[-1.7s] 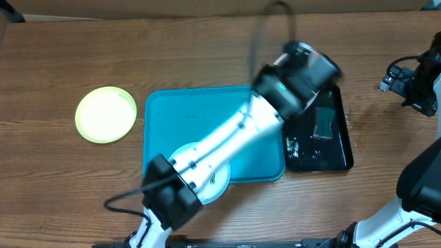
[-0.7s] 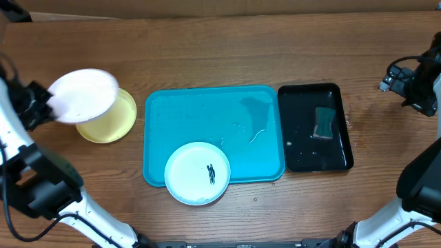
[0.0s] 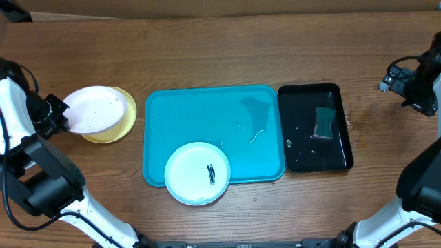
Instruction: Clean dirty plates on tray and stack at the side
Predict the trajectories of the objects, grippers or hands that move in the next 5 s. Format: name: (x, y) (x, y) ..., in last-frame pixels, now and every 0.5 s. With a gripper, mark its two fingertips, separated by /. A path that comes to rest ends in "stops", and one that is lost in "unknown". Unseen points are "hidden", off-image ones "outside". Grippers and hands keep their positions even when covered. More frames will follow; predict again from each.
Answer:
pale pink plate: (93, 110) (100, 113) (105, 114) stops
light blue plate: (197, 174) (197, 174) (197, 174) (197, 174) (197, 174) (197, 174) (197, 174) (206, 155) (211, 132) (214, 122) (215, 123)
robot's left gripper: (66, 129)/(66, 129) (61, 135)/(79, 113) (104, 131)/(121, 118) (182, 138)/(197, 136) (176, 159)/(191, 157) (162, 187)/(170, 182) (166, 188)/(171, 184) (176, 178)/(176, 178) (187, 146)/(187, 146) (190, 143)/(190, 143) (177, 133)/(197, 124)

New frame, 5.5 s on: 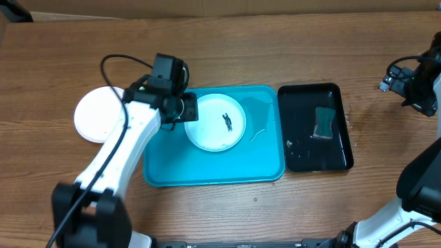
robot's left gripper: (178, 112)/(195, 110) (184, 122)/(192, 122) (182, 120)/(190, 119) (181, 121)/(189, 121) stops
robot's right gripper: (383, 89)/(415, 107) (383, 89)/(415, 107) (383, 89)/(415, 107) (383, 89)/(415, 107) (364, 86)/(388, 104) (328, 99)/(347, 111) (309, 113)/(332, 118) (313, 122)/(338, 127) (313, 122)/(338, 128) (310, 122)/(333, 128) (320, 125)/(320, 125)

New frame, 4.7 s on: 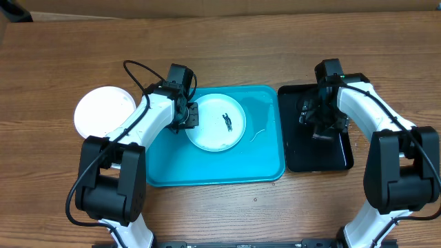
green sponge: (324, 123) (321, 123) (319, 123) (319, 122) (319, 117) (321, 107) (319, 102) (292, 96) hidden hidden (235, 124)
robot's right gripper: (307, 122)/(333, 128) (320, 125)/(320, 125) (319, 126)/(319, 126) (322, 122)/(322, 122) (320, 109)/(320, 109) (323, 101)/(323, 101) (322, 100)/(322, 100) (296, 95)/(296, 95) (245, 97)/(245, 97) (234, 115)/(234, 115) (237, 123)/(237, 123)

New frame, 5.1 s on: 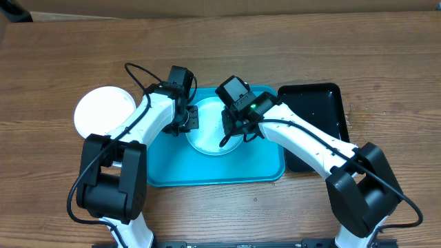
light blue plate: (215, 126) (216, 126) (216, 126) (217, 127) (216, 127) (216, 127) (216, 127) (216, 127) (216, 127) (219, 124) (223, 114)
green sponge: (235, 124) (234, 127) (233, 129) (232, 129) (216, 132) (242, 107) (270, 103) (293, 109) (315, 115) (321, 117) (321, 117)
robot's left gripper: (184, 127)/(184, 127) (185, 127)/(185, 127) (185, 128)/(185, 128) (186, 128)/(186, 128) (184, 128)/(185, 128) (185, 127)/(185, 127) (185, 127)/(185, 127) (184, 127)/(186, 127) (181, 127)/(189, 126) (185, 128)/(186, 128) (191, 114)/(191, 114)
robot's right gripper: (237, 123)/(237, 123) (236, 127)/(236, 127) (236, 129)/(236, 129) (235, 130)/(235, 130) (213, 132)/(213, 132) (240, 105)/(240, 105) (318, 109)/(318, 109) (311, 118)/(336, 122) (362, 82)/(395, 98) (374, 84)/(407, 102) (374, 84)/(407, 102)

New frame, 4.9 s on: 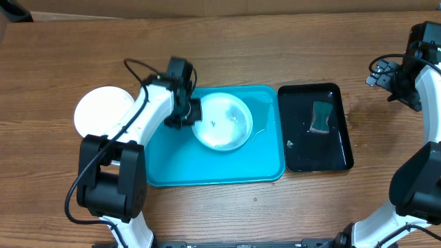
light blue plate: (222, 121) (242, 81) (302, 97) (336, 96) (324, 92) (324, 92) (321, 95) (290, 93) (219, 79) (115, 94) (105, 113)
robot's left gripper: (191, 121)/(191, 121) (209, 76)/(210, 76) (276, 87)/(276, 87) (311, 88)/(311, 89) (306, 86)/(306, 86) (306, 86)/(306, 86) (305, 87)/(305, 87) (281, 98)/(281, 98) (170, 80)/(170, 80) (81, 116)/(81, 116) (69, 134)/(94, 110)

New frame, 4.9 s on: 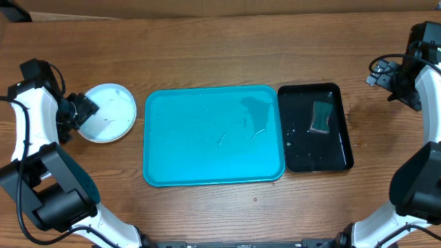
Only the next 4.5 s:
robot's left gripper: (70, 137)/(93, 113) (91, 108)/(116, 85) (132, 98)/(161, 81) stops

